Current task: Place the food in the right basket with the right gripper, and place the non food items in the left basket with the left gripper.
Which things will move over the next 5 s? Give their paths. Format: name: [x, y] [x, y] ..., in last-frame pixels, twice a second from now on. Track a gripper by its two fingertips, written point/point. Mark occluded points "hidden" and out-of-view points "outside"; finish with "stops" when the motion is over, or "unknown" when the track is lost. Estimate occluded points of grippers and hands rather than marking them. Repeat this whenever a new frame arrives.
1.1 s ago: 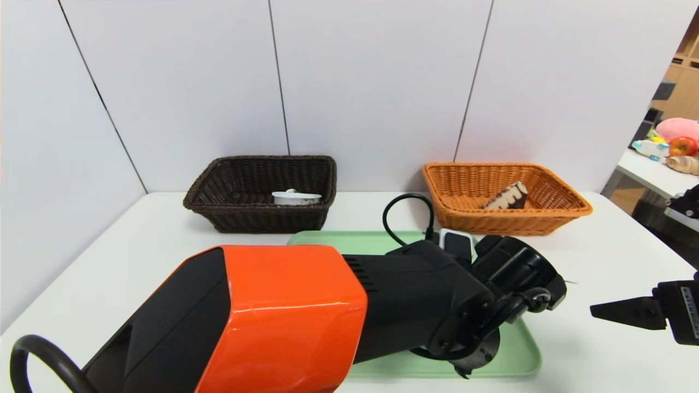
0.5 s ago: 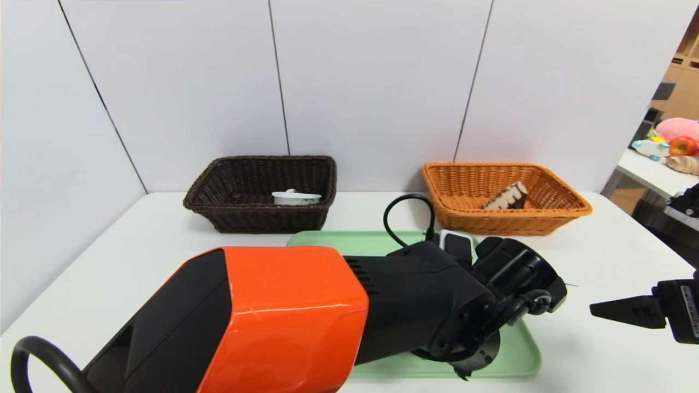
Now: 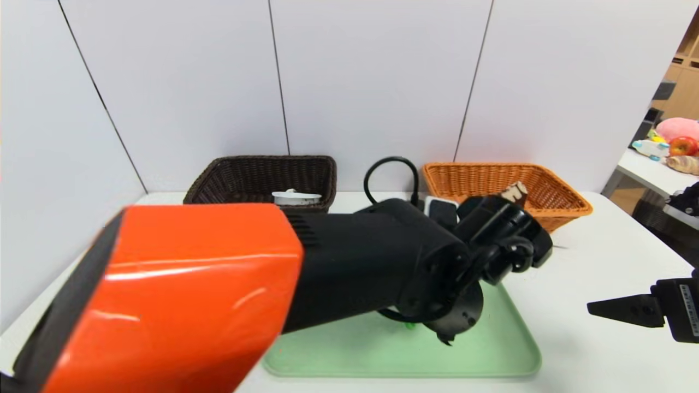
yellow pasta spoon with green handle: [439, 299] [337, 204] [272, 149] [264, 155] [263, 162] [273, 184] [278, 195] stops
robot's left gripper: [419, 279]/[423, 280] [335, 178]/[339, 179] [265, 148]/[269, 150] [261, 159]/[263, 161] [253, 166]/[254, 169] [261, 172]/[264, 179] [255, 159]/[268, 181] [214, 132]/[247, 149] [91, 148]/[157, 152] outside/[33, 244] outside
robot's right gripper: [594, 311]/[656, 306] [593, 310]/[655, 306] [592, 312]/[653, 307] [593, 313]/[655, 308] [596, 319]/[658, 313] [597, 321]/[658, 315] [596, 317]/[658, 312] [613, 285]/[674, 280] [685, 301]/outside outside outside

